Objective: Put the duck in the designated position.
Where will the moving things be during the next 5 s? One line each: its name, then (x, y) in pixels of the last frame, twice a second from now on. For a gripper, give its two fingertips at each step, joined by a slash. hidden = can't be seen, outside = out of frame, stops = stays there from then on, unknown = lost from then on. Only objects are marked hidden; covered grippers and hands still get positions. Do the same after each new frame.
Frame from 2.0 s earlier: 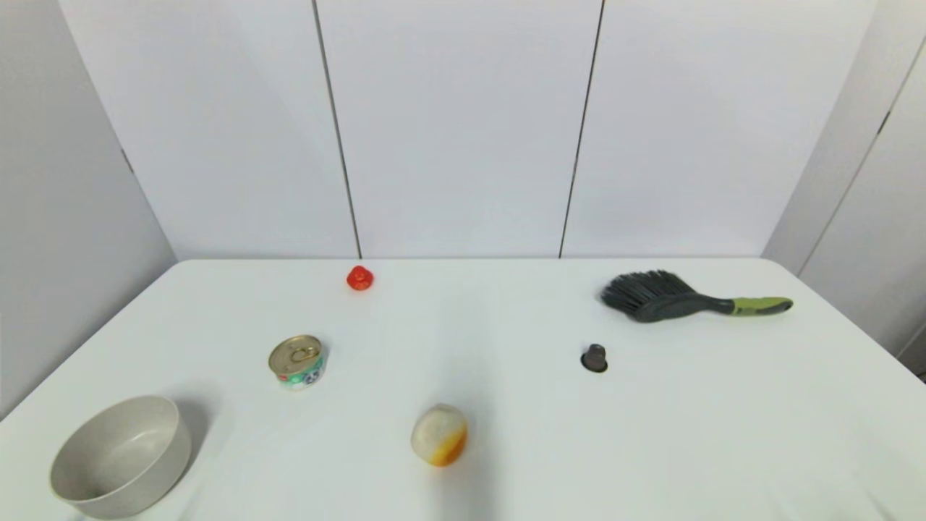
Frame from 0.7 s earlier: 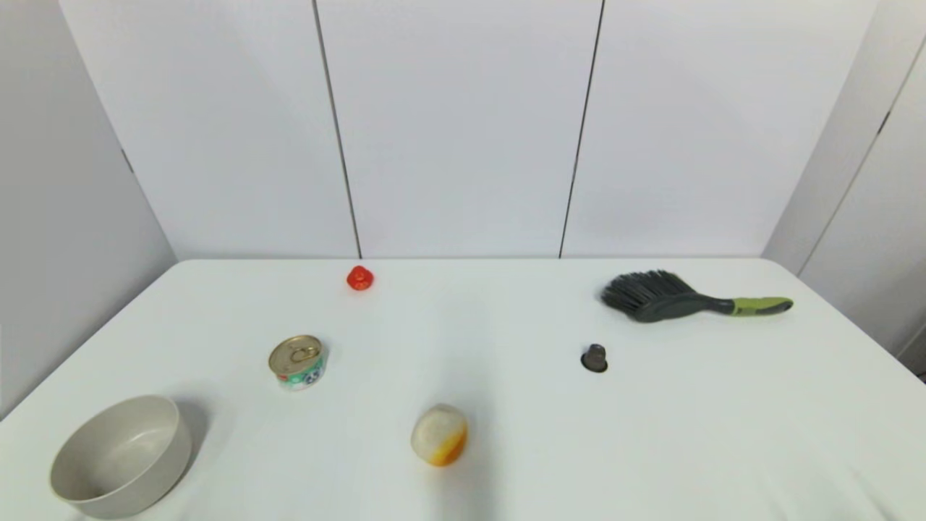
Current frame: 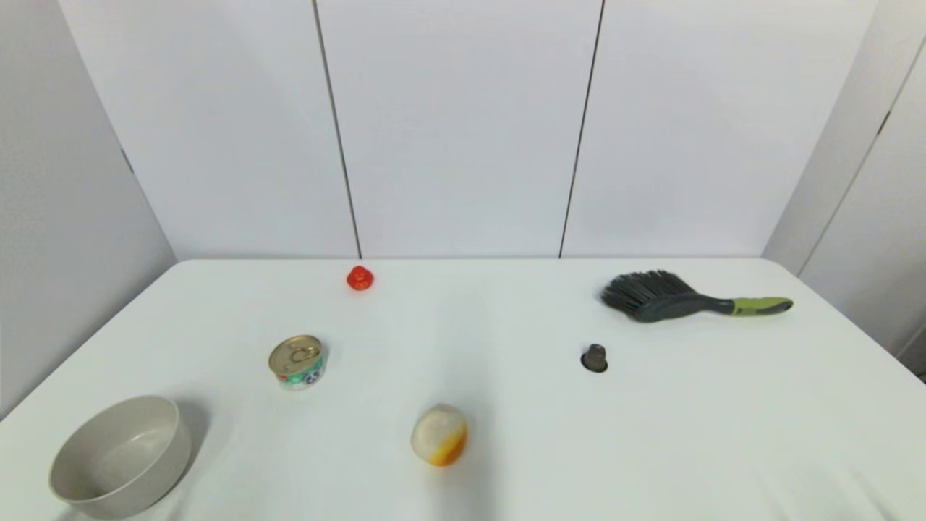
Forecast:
red rubber duck: (360, 278) (360, 278) (360, 278) (360, 278) (360, 278) (360, 278) (359, 278) (360, 279) (364, 275) (370, 266) (373, 262)
robot's left gripper: outside outside/(18, 310) (54, 135)/(158, 148) (221, 150)/(289, 164) (297, 196)/(352, 212) (322, 269)/(369, 292) (335, 258)/(380, 279) (326, 261)/(371, 281) (328, 268)/(373, 286) (344, 276)/(357, 281) (338, 234)/(339, 235)

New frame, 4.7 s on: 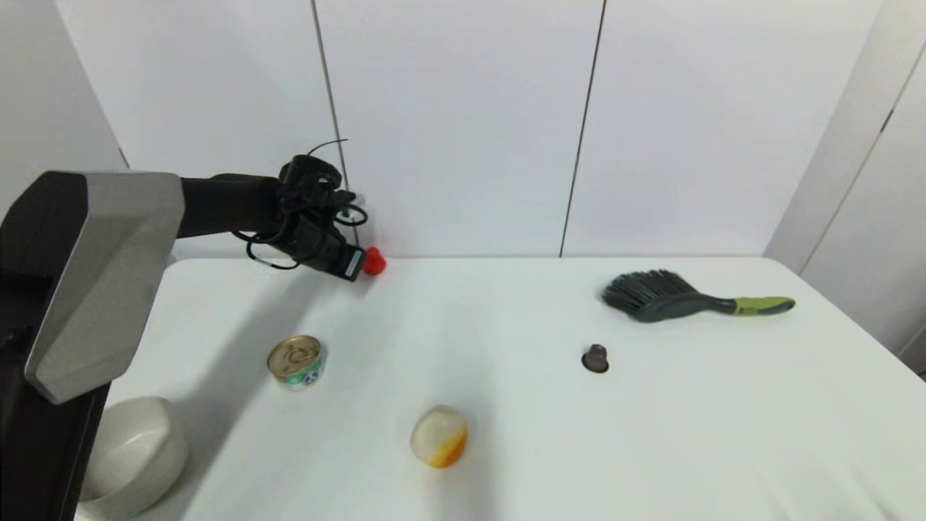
red rubber duck: (373, 262) (373, 262) (373, 262) (373, 262) (373, 262) (373, 262) (374, 263) (374, 262) (366, 245) (358, 227) (330, 217)
robot's left gripper: (348, 270)/(349, 270) (326, 206)/(328, 207) (340, 181)/(343, 182) (343, 205)/(374, 214) (346, 222)/(387, 231) (349, 235)/(394, 240) (345, 250)/(391, 256) (346, 259)/(392, 264) (360, 263)/(382, 265) (356, 246)/(374, 248) (308, 198)/(330, 202)

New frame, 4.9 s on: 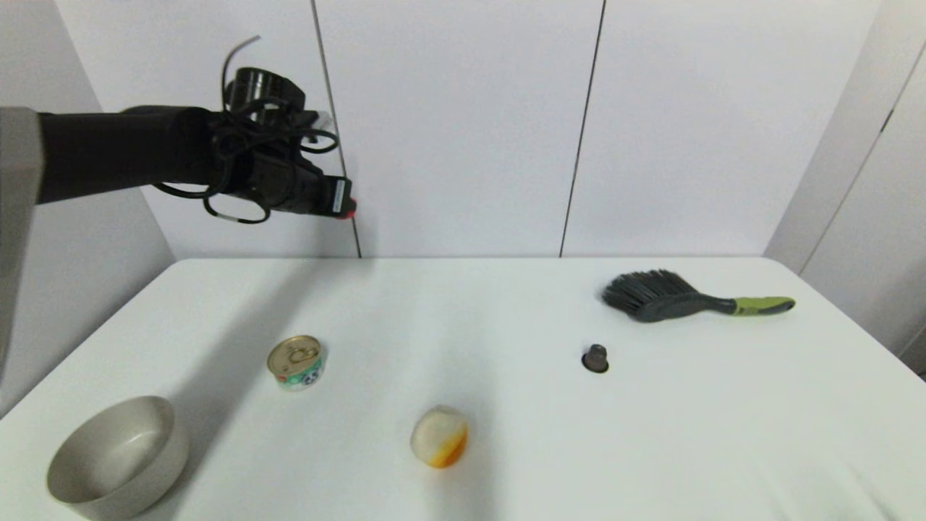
red rubber duck: (342, 204) (297, 252) (253, 300) (219, 340) (226, 346) (231, 357) stops
robot's left gripper: (328, 206)/(348, 209) (246, 221)/(272, 225) (194, 307)/(222, 311) (207, 343)/(233, 345) (213, 348)/(237, 350) (203, 329)/(256, 337) (143, 214)/(221, 240) outside/(115, 186) outside/(85, 398) outside outside

